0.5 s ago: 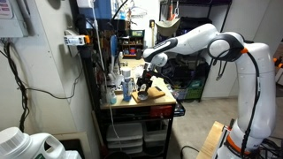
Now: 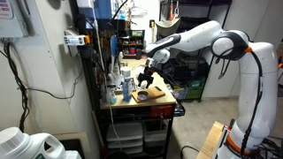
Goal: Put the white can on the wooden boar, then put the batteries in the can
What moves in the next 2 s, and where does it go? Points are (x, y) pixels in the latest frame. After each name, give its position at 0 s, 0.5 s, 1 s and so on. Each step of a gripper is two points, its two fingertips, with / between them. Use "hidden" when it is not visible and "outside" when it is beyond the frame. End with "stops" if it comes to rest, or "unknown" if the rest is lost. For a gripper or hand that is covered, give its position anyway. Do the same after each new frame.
gripper: (147, 88)/(140, 87) (155, 79)/(148, 78) (165, 71)/(159, 70) (174, 71)/(167, 70) (174, 71)/(167, 70)

